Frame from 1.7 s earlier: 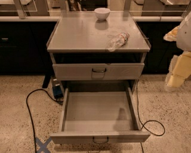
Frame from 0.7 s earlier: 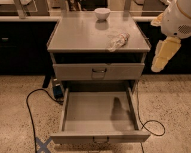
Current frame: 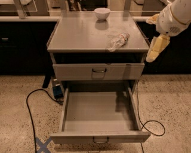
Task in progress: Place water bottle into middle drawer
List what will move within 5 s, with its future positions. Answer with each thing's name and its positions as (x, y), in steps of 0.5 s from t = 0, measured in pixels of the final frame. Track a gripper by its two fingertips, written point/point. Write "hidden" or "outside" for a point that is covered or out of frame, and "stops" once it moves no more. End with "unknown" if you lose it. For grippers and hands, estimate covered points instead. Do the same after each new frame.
robot gripper with yellow fingers: (147, 21)/(149, 60) (143, 23)/(146, 60) (137, 22)/(140, 57) (130, 18)/(133, 52) (123, 14)/(127, 48) (121, 19)/(125, 51) (118, 23)/(124, 53) (116, 26)/(122, 54) (114, 30)/(120, 54) (112, 35)/(117, 54) (111, 37)/(116, 53)

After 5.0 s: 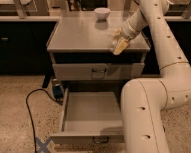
clear plastic water bottle: (118, 43) (118, 37) (121, 25) (121, 23) (116, 27) (111, 33) (108, 47) (104, 63) (102, 70) (102, 79) (104, 94)
robot gripper with yellow fingers: (111, 37)/(116, 53) (111, 30)/(116, 47) (115, 15)/(119, 35) (117, 12)/(118, 35) (112, 16)/(113, 39) (106, 24)/(107, 45) (103, 38)/(102, 58) (99, 55)/(97, 72) (97, 63)/(96, 79) (97, 72)/(96, 88) (99, 87)/(98, 102)

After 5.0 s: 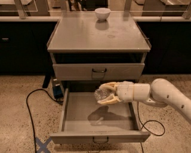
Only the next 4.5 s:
clear plastic water bottle: (104, 94) (105, 103) (104, 106) (103, 107) (101, 108) (99, 111) (98, 113) (98, 114) (98, 113) (98, 112)
robot gripper with yellow fingers: (99, 87)/(98, 102) (101, 96)/(99, 110) (101, 100)/(99, 113) (100, 101)/(98, 114) (98, 102)/(96, 114) (97, 106)/(95, 117) (96, 107)/(94, 118) (96, 108)/(94, 119) (96, 107)/(94, 118) (97, 106)/(94, 117)

